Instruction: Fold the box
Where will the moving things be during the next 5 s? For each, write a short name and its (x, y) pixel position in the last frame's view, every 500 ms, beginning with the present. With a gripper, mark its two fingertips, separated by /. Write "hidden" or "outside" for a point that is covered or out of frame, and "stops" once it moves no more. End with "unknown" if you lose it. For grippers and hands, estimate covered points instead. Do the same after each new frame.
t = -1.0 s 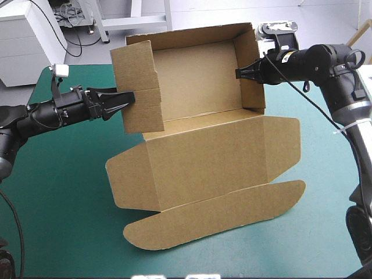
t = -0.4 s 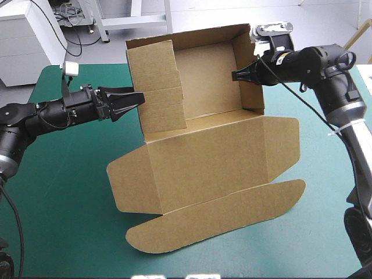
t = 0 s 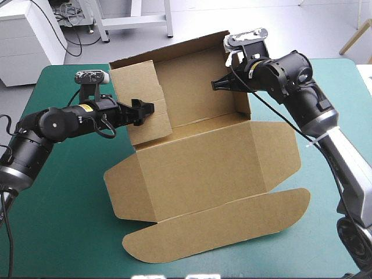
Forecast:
brown cardboard box: (199, 149) (197, 148) (195, 149) (192, 168) (191, 185) (198, 187) (199, 187) (200, 186) (204, 183) stops
left gripper: (151, 109)/(139, 110) (148, 101)/(135, 107) (135, 105)/(127, 108) (139, 118)/(132, 119) (146, 130)/(140, 129) (153, 135)/(147, 134) (154, 136)/(148, 136) (155, 137)/(148, 137) (157, 137)/(140, 135) (157, 117)/(127, 115) (123, 90)/(92, 91)
right gripper: (236, 84)/(242, 83) (236, 84)/(242, 83) (236, 85)/(242, 84) (238, 108)/(244, 108) (241, 131)/(247, 131) (245, 133)/(251, 133) (244, 134)/(251, 134) (241, 134)/(253, 134) (232, 130)/(261, 128) (233, 110)/(262, 108) (243, 97)/(272, 95)

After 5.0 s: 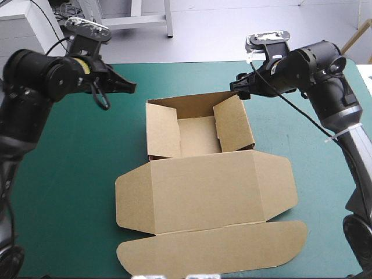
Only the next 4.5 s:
brown cardboard box: (206, 183) (206, 183) (206, 183) (215, 179) (258, 164) (301, 148) (325, 147) (329, 146) stops
left gripper: (124, 89)/(93, 90) (92, 118)/(70, 118) (59, 147)/(47, 146) (33, 169)/(28, 167) (33, 169)/(28, 167) (33, 169)/(28, 167) (34, 169)/(29, 168) (35, 170)/(31, 168) (35, 179)/(30, 178) (34, 205)/(29, 203)
right gripper: (243, 97)/(272, 94) (238, 110)/(266, 106) (232, 123)/(259, 118) (240, 130)/(265, 126) (297, 121)/(313, 119) (355, 111)/(362, 112) (371, 112)/(371, 116) (368, 101)/(371, 109) (354, 112)/(362, 118) (329, 175)/(335, 175)

